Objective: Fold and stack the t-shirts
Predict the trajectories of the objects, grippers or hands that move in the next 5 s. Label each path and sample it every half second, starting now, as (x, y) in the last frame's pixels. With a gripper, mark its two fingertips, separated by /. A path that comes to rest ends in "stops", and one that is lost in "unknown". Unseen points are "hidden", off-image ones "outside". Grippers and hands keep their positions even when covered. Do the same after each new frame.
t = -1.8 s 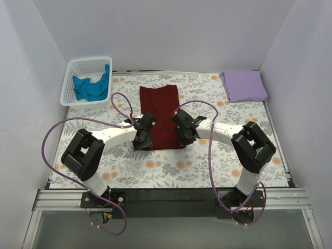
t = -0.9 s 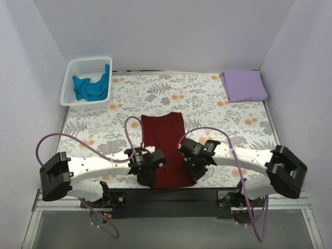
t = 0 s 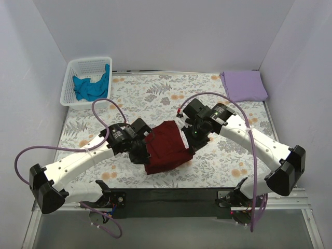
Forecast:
dark red t-shirt: (167, 147) (163, 143) (162, 142) (162, 140) (162, 138) stops
robot's left gripper: (148, 163)/(149, 162) (141, 146)/(142, 145) (139, 141)/(140, 140) (138, 134)/(139, 134) (131, 130)/(141, 124) (145, 135)/(148, 133) (145, 123)/(147, 121) (142, 115)/(146, 112) (146, 147)/(149, 144) (143, 143)/(146, 141) (136, 139)/(140, 135)
robot's right gripper: (191, 153)/(191, 153) (180, 128)/(180, 128) (176, 125)/(176, 125) (176, 124)/(176, 124) (181, 119)/(185, 118) (168, 123)/(170, 122) (172, 116)/(173, 116) (174, 111)/(176, 111) (172, 137)/(174, 139) (176, 135)/(177, 137) (158, 145)/(160, 147)

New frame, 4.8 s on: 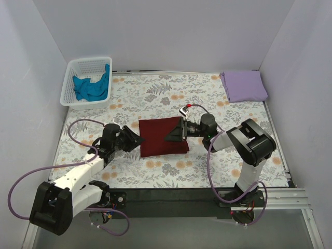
robot's left gripper: (140, 142)/(144, 139) (133, 140)/(138, 136) (133, 141)/(138, 137) (140, 137)/(143, 134) (144, 122)/(146, 120) (142, 120)/(145, 118) (139, 116)/(152, 113) (171, 142)/(184, 150) (179, 147)/(186, 153) (179, 147)/(184, 152) (179, 149)/(182, 151)
robot's right gripper: (164, 137)/(164, 138) (158, 145)/(160, 147) (169, 144)/(171, 146) (173, 136)/(175, 138) (173, 117)/(175, 119) (175, 117)/(177, 119) (192, 115)/(196, 116) (210, 131)/(226, 132) (212, 143)/(227, 144) (209, 146)/(224, 147) (203, 148)/(216, 152)

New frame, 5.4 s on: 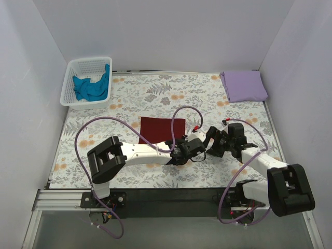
dark red t-shirt: (162, 135) (163, 136) (163, 136) (164, 136) (175, 117) (204, 96) (225, 89) (232, 85) (239, 83) (245, 84) (246, 86)
robot's left gripper: (179, 148)/(181, 150) (179, 148)/(182, 150) (179, 150)/(182, 152) (175, 142)/(185, 150) (123, 118)/(139, 118) (117, 123)/(133, 122) (118, 127)/(134, 125) stops
robot's right gripper: (196, 144)/(206, 151) (184, 137)/(190, 145) (176, 142)/(178, 144) (178, 144)/(178, 144) (192, 117)/(192, 117) (223, 92)/(223, 92) (241, 85)/(241, 85) (249, 81)/(249, 81) (255, 78)/(255, 78) (264, 83)/(264, 83) (264, 87)/(275, 86)

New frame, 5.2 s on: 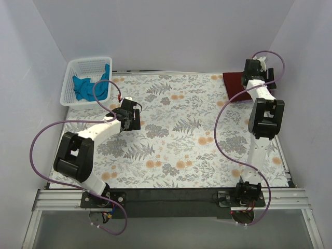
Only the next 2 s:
robot's left gripper: (120, 128)/(135, 127) (119, 120)/(135, 117) (95, 119)/(112, 111) (94, 136)/(109, 129) (97, 137)/(113, 129)
robot's right gripper: (264, 88)/(276, 87) (252, 71)/(273, 74) (243, 114)/(265, 116) (242, 131)/(264, 132) (239, 134)/(260, 135)

